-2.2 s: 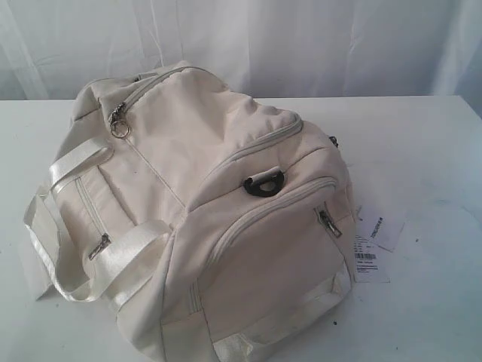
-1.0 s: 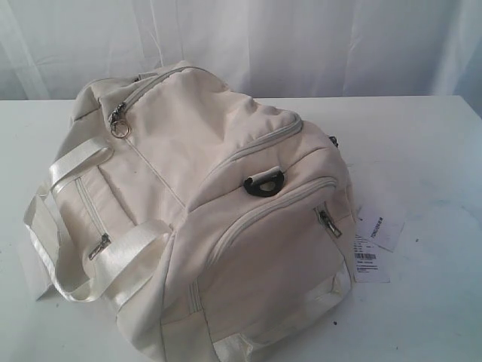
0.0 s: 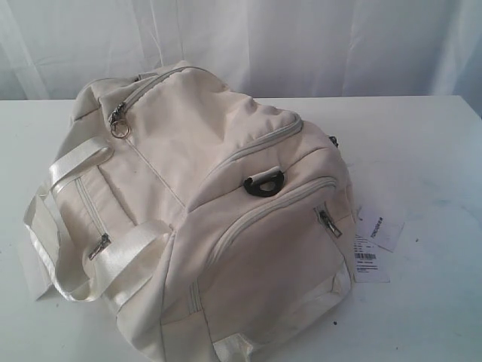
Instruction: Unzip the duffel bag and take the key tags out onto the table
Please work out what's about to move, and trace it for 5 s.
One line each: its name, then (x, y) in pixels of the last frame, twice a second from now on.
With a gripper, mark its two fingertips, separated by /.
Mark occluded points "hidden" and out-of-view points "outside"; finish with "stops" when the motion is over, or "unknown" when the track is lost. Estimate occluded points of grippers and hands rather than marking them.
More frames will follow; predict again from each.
cream duffel bag: (199, 211) (199, 211) (199, 211) (199, 211) (199, 211) (200, 219) (201, 227) (206, 233) (213, 237) stops
robot's left gripper: outside (48, 164)/(50, 164) (170, 201)/(172, 202) (135, 160)/(137, 161) (43, 122)/(76, 121) (74, 157)/(79, 157) (69, 177)/(72, 176) (43, 240)/(47, 239) (69, 234)/(73, 233) (70, 230)/(73, 229) (67, 221)/(71, 220)
robot's right gripper: outside (436, 218)/(436, 218) (414, 222)/(414, 222) (410, 216)/(410, 216) (370, 220)/(370, 220) (353, 232)/(353, 232) (353, 233)/(353, 233) (335, 221)/(335, 221) (196, 165)/(198, 164) (116, 200)/(142, 176) (109, 203)/(142, 165)

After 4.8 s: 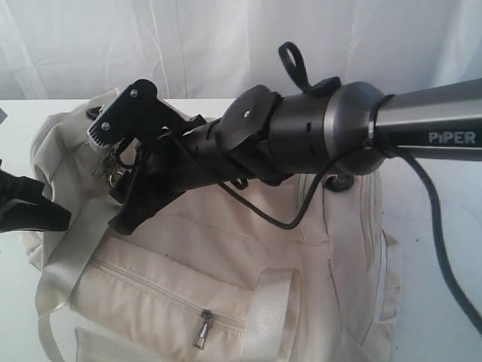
robot's right gripper: (115, 197)/(141, 166) (107, 197)/(138, 162) (116, 189)/(136, 168) (126, 169)/(132, 162) (134, 170)/(134, 170) (136, 173)/(142, 169) (113, 190)/(135, 157) (121, 195)/(136, 170) (122, 202)/(135, 185) (133, 160)/(149, 144) (143, 131)/(161, 116)

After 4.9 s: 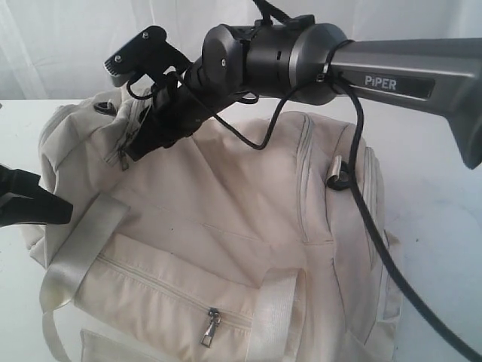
cream duffel bag: (215, 237) (216, 235) (217, 234) (215, 236) (212, 237) (211, 238) (208, 240) (205, 241) stops
robot's left gripper: (70, 216)/(74, 215) (71, 214)/(75, 213) (71, 211)/(74, 210) (64, 195)/(94, 190) (103, 118)/(128, 135) (104, 148)/(126, 163) (112, 163)/(117, 166) (67, 176)/(74, 179) (67, 179)/(73, 182) (66, 180)/(73, 182) (65, 127)/(98, 136)
robot's right gripper: (145, 137)/(162, 122) (162, 99)/(181, 87) (184, 101)/(202, 91) (174, 108)/(193, 99) (133, 134)/(151, 122) (147, 128)/(163, 113) (147, 128)/(163, 112) (141, 108)/(159, 94) (177, 100)/(196, 91) (198, 111)/(216, 104) (202, 112)/(220, 106)

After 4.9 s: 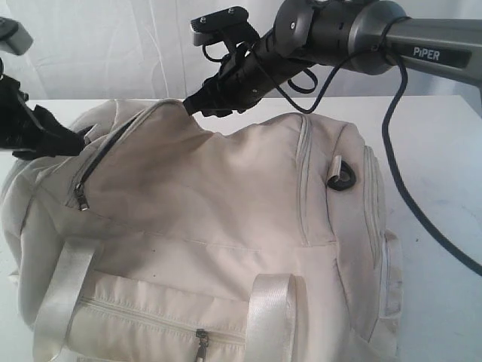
robot's left gripper: (62, 140)/(88, 147) (137, 91)/(165, 107) (154, 115)/(164, 121) (126, 122)/(130, 123) (113, 132)/(117, 132) (113, 132)/(117, 132) (112, 132)/(116, 132) (115, 131)/(119, 132) (139, 86)/(162, 106) (245, 71)/(264, 105) (279, 96)/(295, 126)
robot's right gripper: (203, 113)/(221, 106) (201, 113)/(219, 106) (199, 114)/(218, 108) (208, 121)/(226, 114) (236, 125)/(253, 116) (283, 103)/(302, 95) (328, 122)/(350, 113) (337, 132)/(360, 123) (335, 116)/(358, 108) stops

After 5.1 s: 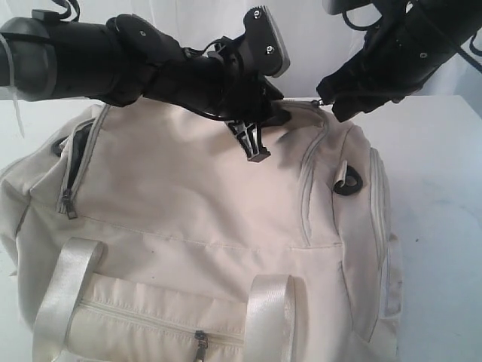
robot's left gripper: (281, 100)/(292, 121) (271, 105)/(274, 108) (260, 111)/(264, 114) (260, 111)/(264, 114) (259, 110)/(262, 113) (258, 114)/(261, 117) (249, 115)/(264, 134) (254, 104)/(265, 119) (257, 123)/(259, 125) (223, 159)/(224, 162) (222, 251)/(223, 254)
robot's right gripper: (333, 118)/(356, 110) (327, 128)/(350, 120) (317, 149)/(339, 143) (301, 161)/(321, 155) (313, 238)/(334, 224) (317, 258)/(337, 241) (319, 243)/(342, 220) (328, 224)/(352, 199) (328, 224)/(352, 199) (333, 224)/(357, 199) (379, 213)/(407, 194)

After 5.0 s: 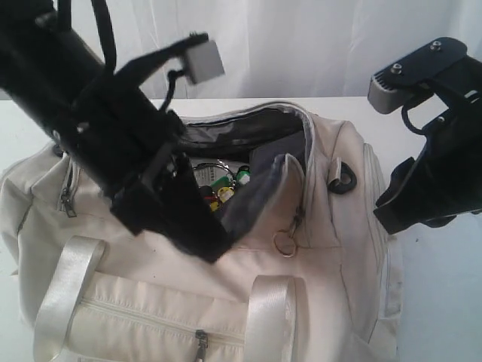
robot's left gripper: (222, 251)/(223, 254) outside outside (118, 137)/(122, 140) (160, 186)/(162, 188) (109, 260)/(112, 262) outside outside (75, 166)/(79, 168) (117, 151)/(120, 152) (193, 152)/(195, 153)
robot's right gripper: (379, 213)/(407, 194) (376, 213)/(404, 195) (351, 209)/(378, 193) (265, 203)/(286, 185) (250, 238)/(261, 230) (298, 263)/(298, 263) (299, 265)/(299, 265) (299, 265)/(299, 265) (301, 257)/(301, 257) (341, 198)/(341, 198) (348, 200)/(348, 200)

